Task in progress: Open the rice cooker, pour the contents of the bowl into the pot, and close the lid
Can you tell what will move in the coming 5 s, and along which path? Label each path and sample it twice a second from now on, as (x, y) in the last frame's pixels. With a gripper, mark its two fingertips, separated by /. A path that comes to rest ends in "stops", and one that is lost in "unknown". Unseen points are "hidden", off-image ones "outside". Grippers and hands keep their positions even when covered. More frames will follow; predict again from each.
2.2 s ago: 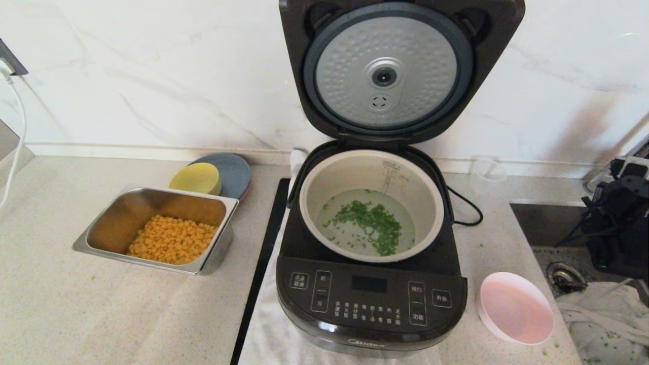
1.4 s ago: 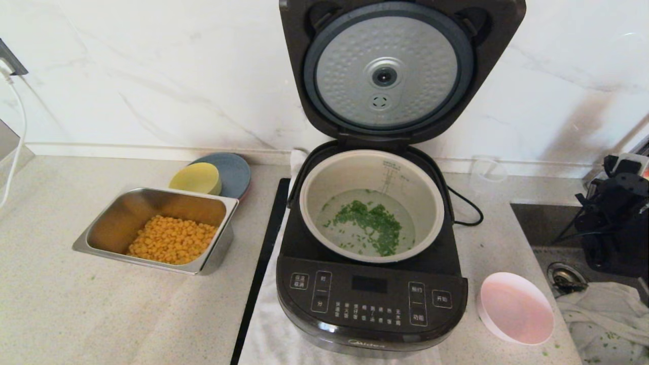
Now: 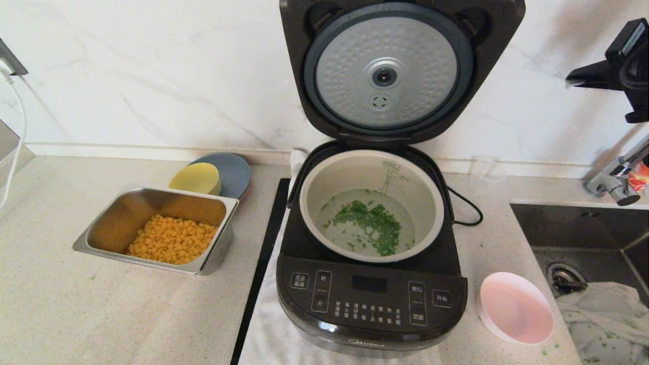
black rice cooker lid: (393, 63) (393, 63) (393, 63) (393, 63) (393, 63) (393, 69) (391, 119) (386, 157) (379, 182) (372, 205) (372, 205)
black robot gripper: (567, 77)/(568, 83) (536, 34)/(536, 41) (504, 21)/(504, 28) (480, 18)/(480, 25) (463, 22)/(463, 29) (454, 38)/(454, 45) (446, 89)/(446, 97) (441, 138)/(441, 146) (438, 185)/(438, 193) (437, 228)/(438, 235) (463, 212)/(464, 220)

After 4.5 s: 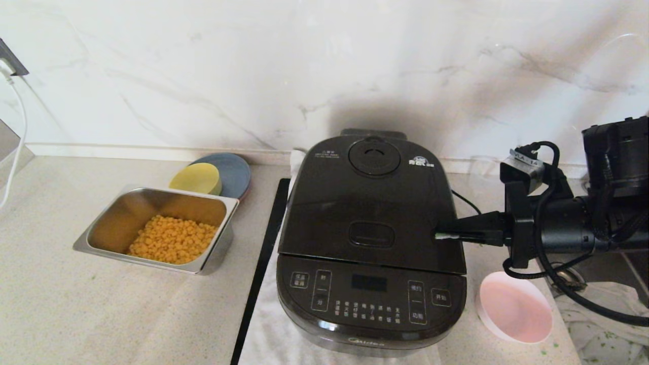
black robot gripper: (435, 229)/(436, 236) (461, 213)/(462, 221) (488, 197)/(489, 205) (506, 219)/(508, 228) (502, 305)/(506, 316) (460, 325)/(463, 333) (441, 330)/(444, 337) (434, 327)/(437, 334) (443, 318)/(447, 326) (448, 309)/(451, 317) (449, 300)/(453, 309)

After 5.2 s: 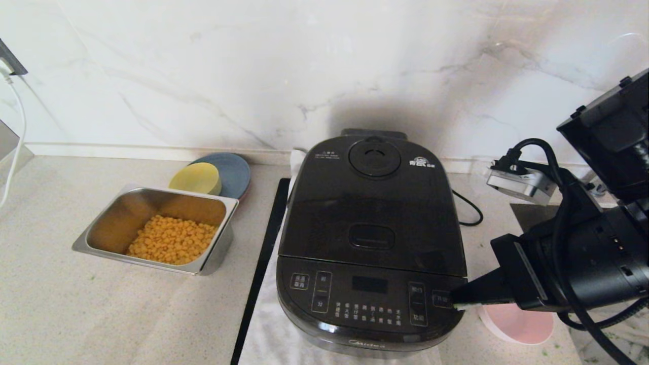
black robot gripper: (450, 296)/(454, 305) (443, 291)/(447, 299) (437, 288)/(441, 296) (433, 290)/(437, 298) (431, 292)/(435, 300) (431, 295)/(435, 303) (430, 295)/(434, 303) (429, 294)/(433, 302) (432, 293)/(436, 301) (462, 252)/(465, 262) outside

